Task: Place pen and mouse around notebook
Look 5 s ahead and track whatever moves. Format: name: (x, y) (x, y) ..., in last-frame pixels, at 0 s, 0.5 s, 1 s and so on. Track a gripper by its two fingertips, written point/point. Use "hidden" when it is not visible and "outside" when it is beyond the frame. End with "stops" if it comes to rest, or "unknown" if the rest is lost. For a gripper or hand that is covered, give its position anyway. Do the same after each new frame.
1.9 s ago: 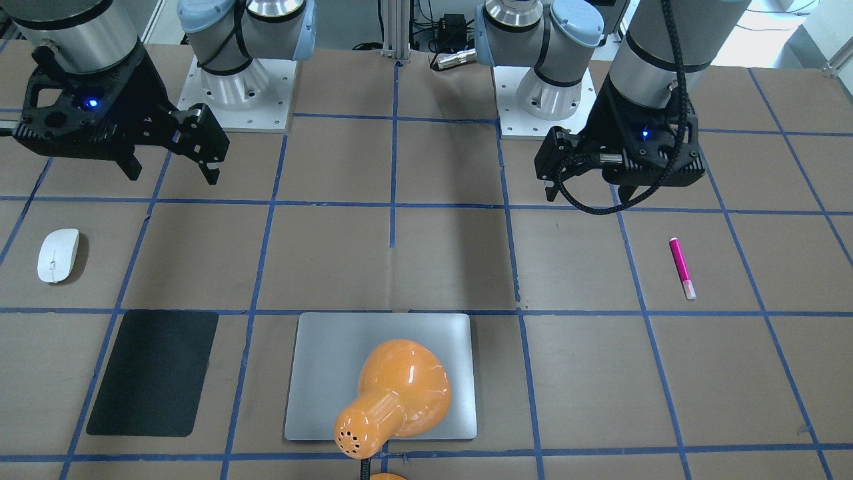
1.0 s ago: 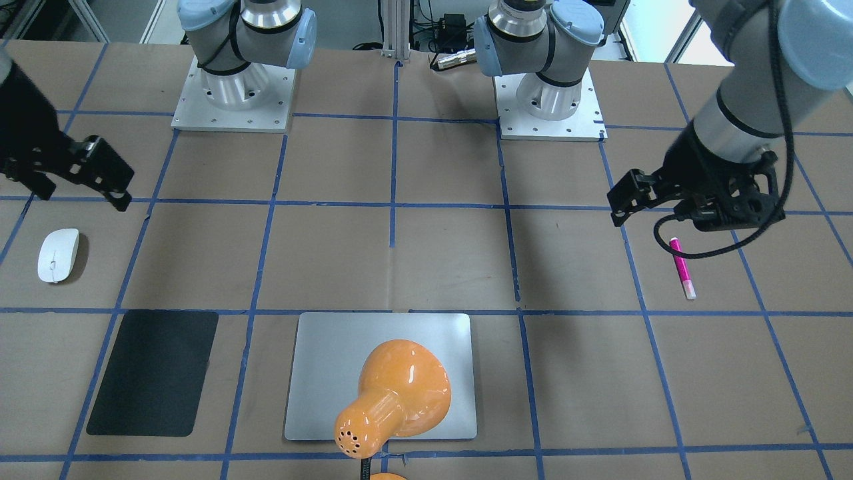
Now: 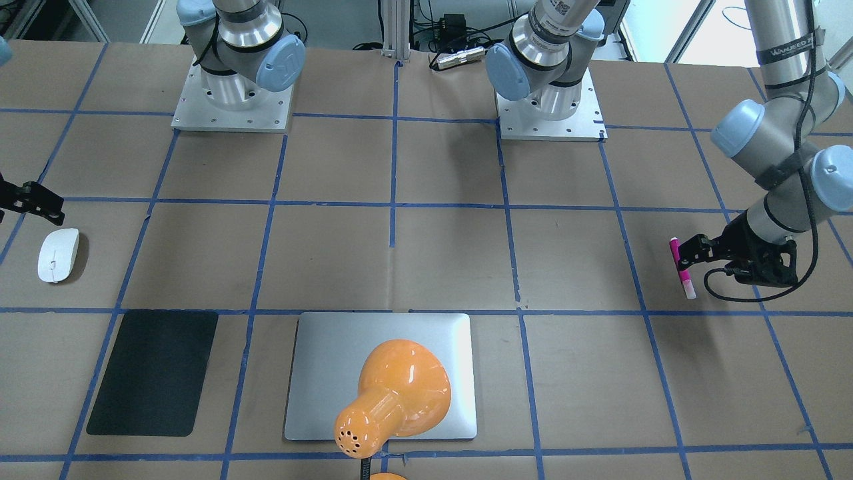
white computer mouse: (57, 255) (57, 255) (57, 255) (54, 255) (50, 256) (41, 278) (57, 308) (96, 336) (135, 365) (143, 370) (145, 371)
pink pen with white cap: (682, 268) (682, 268) (680, 267) (656, 259) (631, 251) (554, 244) (482, 244) (436, 250) (390, 255) stops
robot's left gripper: (724, 271)/(680, 267) (709, 278)/(670, 275) (693, 276)/(674, 277) (693, 274)/(685, 274) (655, 261)/(647, 263) (558, 248)/(553, 253) (471, 240)/(468, 247) (409, 250)/(408, 258) (391, 257)/(390, 265) (395, 250)/(394, 258) (403, 250)/(402, 258)
robot's right gripper: (62, 223)/(6, 221) (73, 242)/(21, 251) (83, 249)/(34, 259) (83, 253)/(42, 261) (77, 253)/(44, 258) (52, 261)/(17, 265) (101, 325)/(64, 326) (180, 364)/(145, 362) (170, 370)/(135, 369) (161, 367)/(127, 366) (163, 367)/(129, 366)

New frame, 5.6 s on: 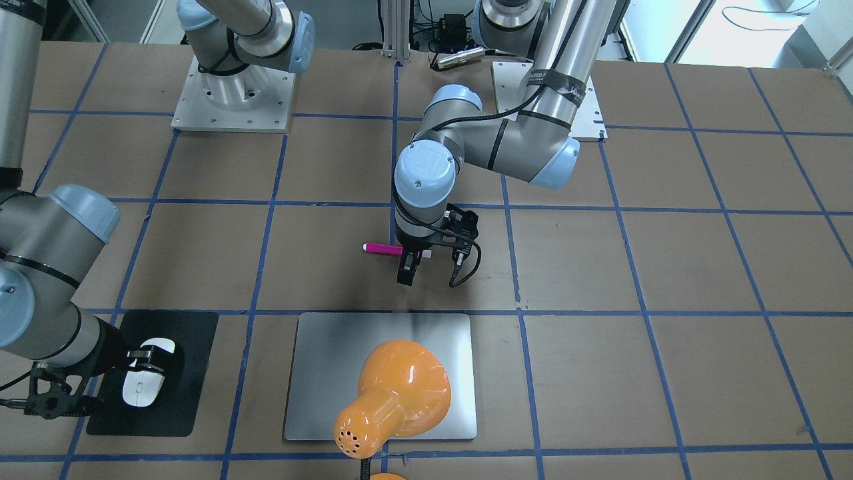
robot's left gripper: (419, 238)/(409, 276) (455, 224)/(436, 265) (529, 201)/(495, 234) (574, 178)/(524, 197) (599, 172)/(540, 175) (623, 171)/(558, 164) stops
robot's right gripper: (165, 370)/(122, 369) (154, 350)/(94, 349) (147, 254)/(77, 253) (168, 200)/(95, 199) (173, 192)/(101, 189) (189, 196)/(120, 187) (196, 199)/(128, 190) stops

